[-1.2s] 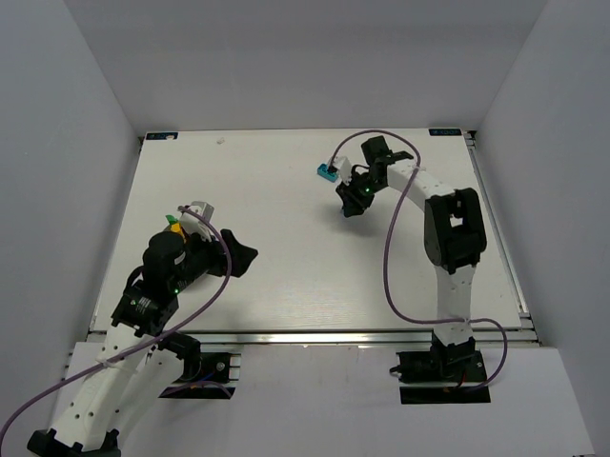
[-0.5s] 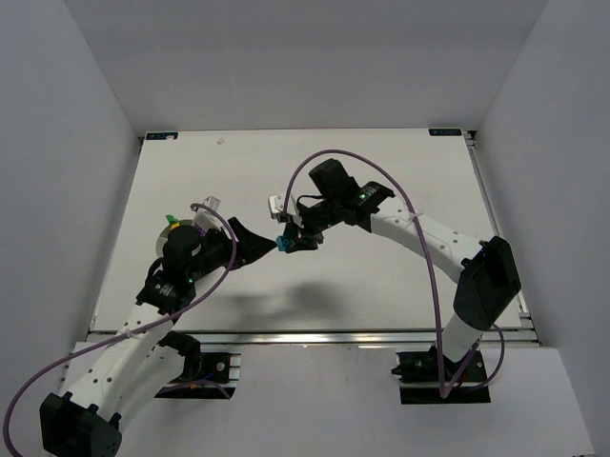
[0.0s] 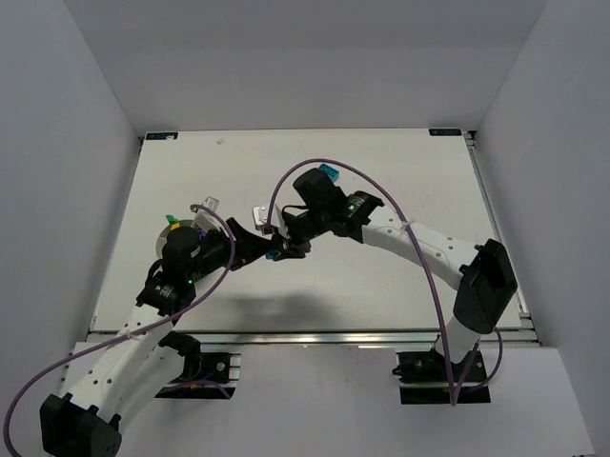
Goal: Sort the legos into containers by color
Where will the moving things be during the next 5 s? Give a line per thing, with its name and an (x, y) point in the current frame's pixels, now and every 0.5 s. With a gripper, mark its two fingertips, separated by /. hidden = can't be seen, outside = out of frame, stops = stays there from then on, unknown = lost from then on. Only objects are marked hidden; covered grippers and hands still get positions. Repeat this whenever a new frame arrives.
small teal lego brick: (272, 254) (269, 257) hidden hidden hidden (165, 247) (168, 256) (169, 260) hidden hidden hidden
long teal lego brick: (328, 172) (328, 172) (328, 172) (328, 172) (328, 172) (328, 172) (328, 172) (328, 172) (328, 172) (327, 173) (318, 189)
robot's left gripper: (263, 248)/(275, 243) (265, 247)/(270, 245) (223, 231)/(229, 227) (170, 242)/(179, 236) (149, 241)/(158, 236) (151, 240)/(159, 236) (146, 250)/(168, 237) (191, 212)/(207, 207) (226, 231)/(244, 238) (227, 231)/(245, 237) (230, 232)/(246, 229)
robot's right gripper: (273, 258)/(270, 245) (271, 264)/(267, 237) (281, 258)/(283, 227) (321, 219)/(321, 219) (334, 215)/(334, 215) (337, 213)/(337, 213) (339, 212)/(339, 212) (326, 204)/(344, 184) (322, 180)/(341, 165) (326, 179)/(338, 169) (327, 205)/(331, 198)

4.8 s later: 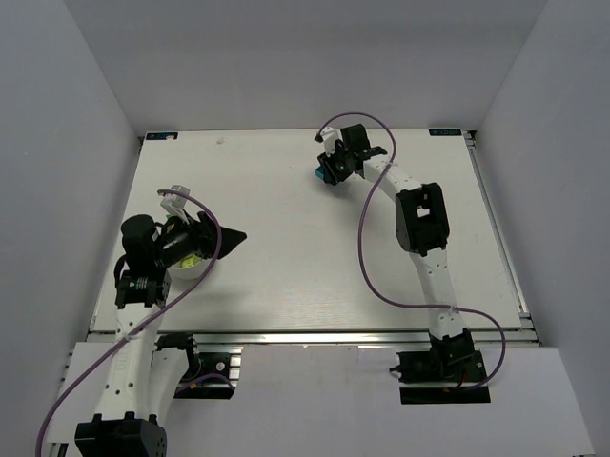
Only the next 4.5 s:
long teal lego brick: (325, 174) (306, 213) (285, 232) (266, 242) hidden hidden hidden (170, 248) (169, 250) hidden
robot's left gripper: (228, 230)/(245, 234) (241, 240)/(256, 232) (254, 243)/(268, 235) (262, 241)/(266, 239) (220, 216)/(227, 213) (154, 247)/(163, 241) (153, 245)/(161, 240) (153, 246)/(161, 241) (143, 250)/(169, 235) (190, 211)/(218, 208)
robot's right gripper: (325, 181)/(332, 175) (314, 222)/(314, 211) (287, 247)/(287, 236) (271, 248)/(271, 237) (283, 246)/(292, 218) (326, 202)/(326, 202) (336, 198)/(336, 198) (341, 199)/(341, 199) (344, 198)/(344, 198) (341, 204)/(359, 185)

